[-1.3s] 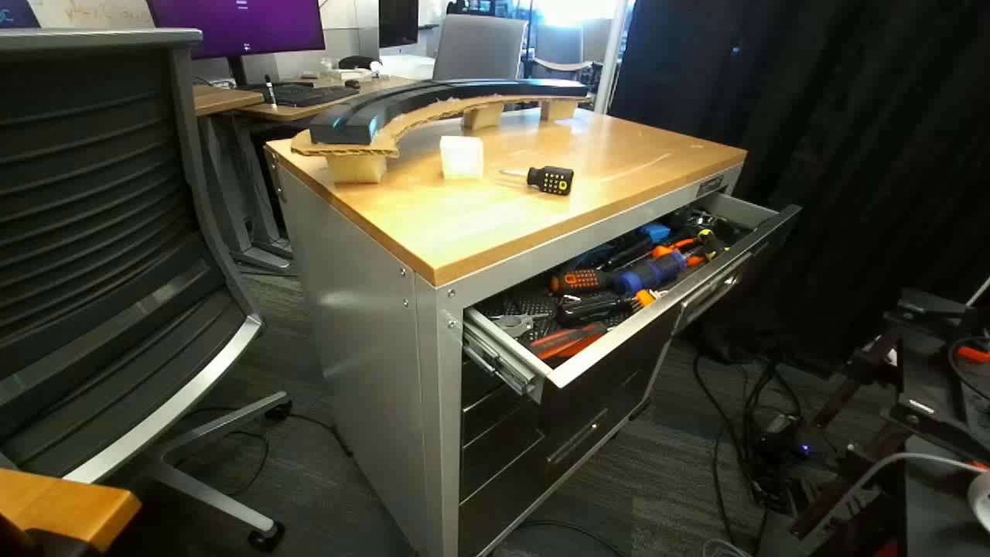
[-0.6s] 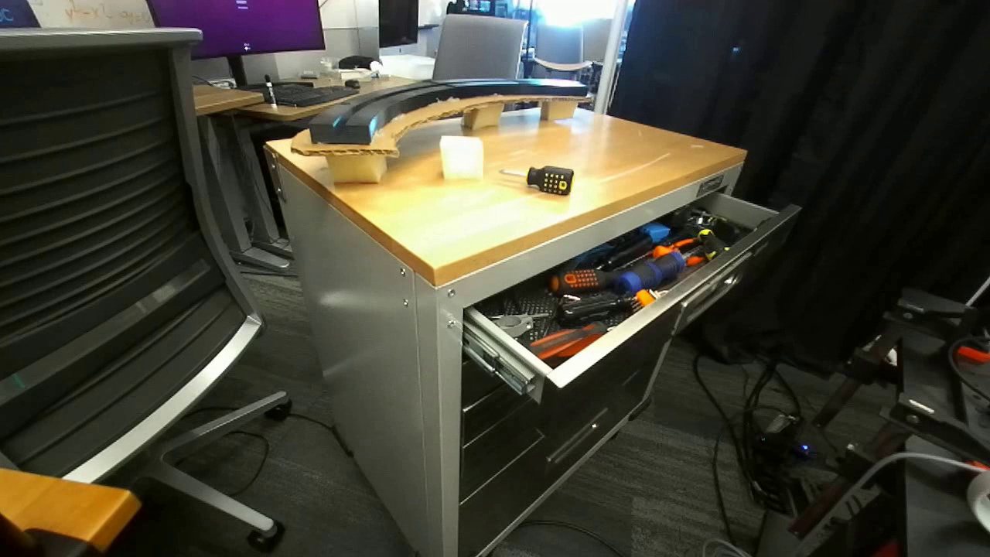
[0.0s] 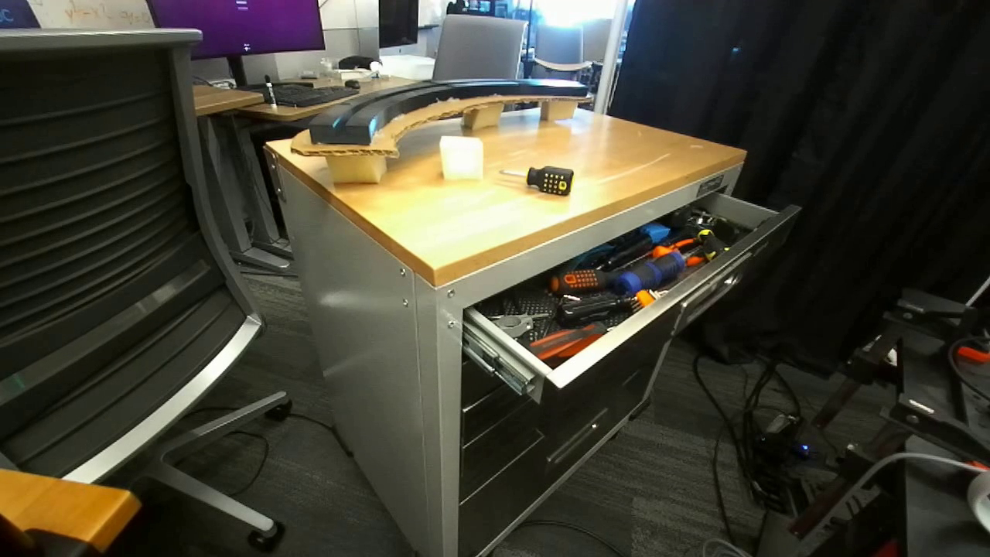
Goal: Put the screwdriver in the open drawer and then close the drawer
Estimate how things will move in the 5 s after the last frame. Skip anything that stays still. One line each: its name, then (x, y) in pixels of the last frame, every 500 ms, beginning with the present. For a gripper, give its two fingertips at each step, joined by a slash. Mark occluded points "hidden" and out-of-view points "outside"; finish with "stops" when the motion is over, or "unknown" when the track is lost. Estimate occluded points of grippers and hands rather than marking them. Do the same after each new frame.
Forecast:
stubby black and yellow screwdriver: (541, 179) (541, 179) (541, 179) (541, 179) (543, 179) (549, 178) (588, 191) (593, 247) (592, 285) stops
gripper: outside/(939, 13) (807, 87)/(792, 118) (665, 173)/(641, 206) (595, 177)/(565, 208) (566, 164)/(534, 191) (562, 174)/(549, 186) (591, 188)/(589, 199) (615, 196)/(625, 214) (670, 211)/(670, 247) (777, 219)/(756, 255) (761, 271)/(740, 283)

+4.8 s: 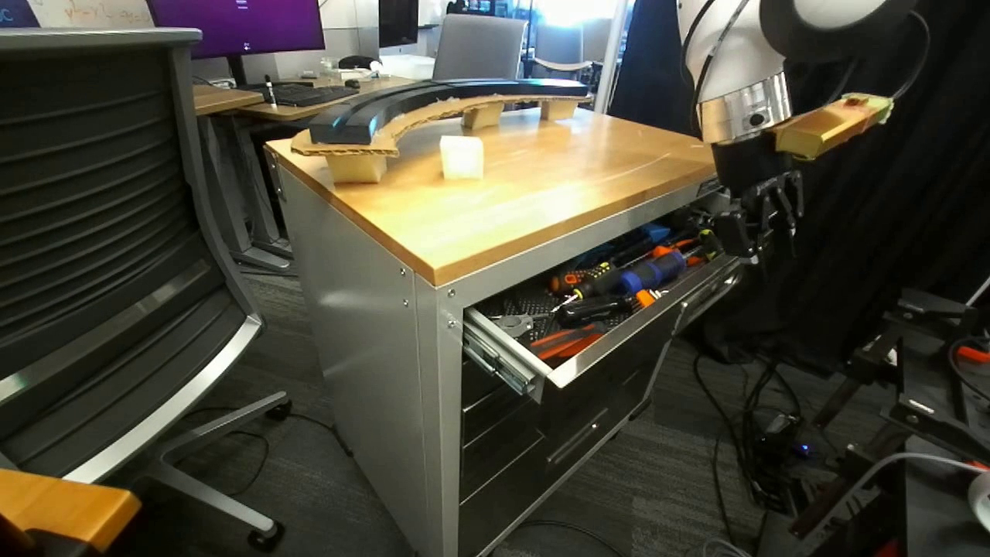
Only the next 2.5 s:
stubby black and yellow screwdriver: (591, 285) (574, 280) (558, 277) hidden hidden hidden
black metal tool drawer: (631, 291) (615, 286) (600, 283) (592, 281) (585, 281) (579, 280)
gripper: (783, 258)/(758, 279) (722, 267)/(717, 269) (690, 262)/(689, 263) (686, 255)/(686, 255) (660, 257)/(659, 257) (642, 243)/(641, 243)

